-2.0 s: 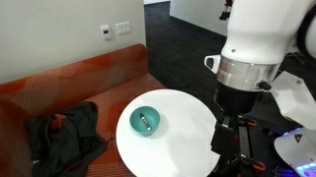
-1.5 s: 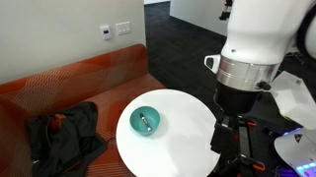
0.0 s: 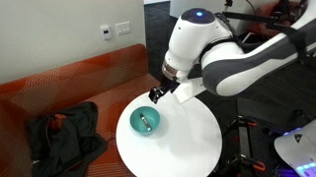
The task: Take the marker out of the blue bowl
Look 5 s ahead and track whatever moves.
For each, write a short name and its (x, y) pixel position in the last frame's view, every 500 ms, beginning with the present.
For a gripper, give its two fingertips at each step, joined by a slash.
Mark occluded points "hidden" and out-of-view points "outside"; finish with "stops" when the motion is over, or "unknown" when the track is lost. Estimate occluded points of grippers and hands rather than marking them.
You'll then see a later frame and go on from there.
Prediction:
gripper: (170, 93)/(155, 102) (163, 101)/(148, 110) (159, 110)/(143, 116) (158, 110)/(142, 116) (157, 115)/(141, 120) (153, 115)/(139, 121) (150, 114)/(137, 120) (150, 115)/(137, 121) (148, 117)/(138, 122) (144, 119)/(141, 121) (142, 119)/(139, 120)

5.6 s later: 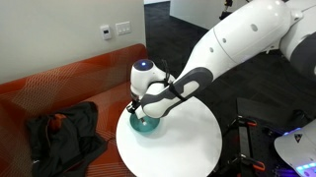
marker with black cap: (141, 116) (152, 105) (166, 92) (180, 85) (188, 88) (189, 88) (189, 89) (187, 93) (184, 98) (181, 102) (180, 104)
gripper: (140, 112)/(137, 114) (150, 100)/(147, 101) (165, 88)/(162, 89) (178, 80)/(176, 82) (186, 86)/(184, 88) (186, 86)/(184, 88) (186, 86)/(185, 88) (184, 92)/(183, 94) (181, 97)/(181, 99) (178, 101)/(178, 103) (176, 101)/(175, 105)

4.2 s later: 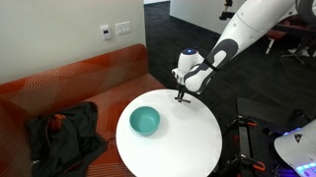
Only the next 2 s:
gripper: (180, 99)/(180, 101) (177, 102)/(177, 104) (176, 100)/(175, 106) (175, 96)/(173, 106) (176, 90)/(173, 100)

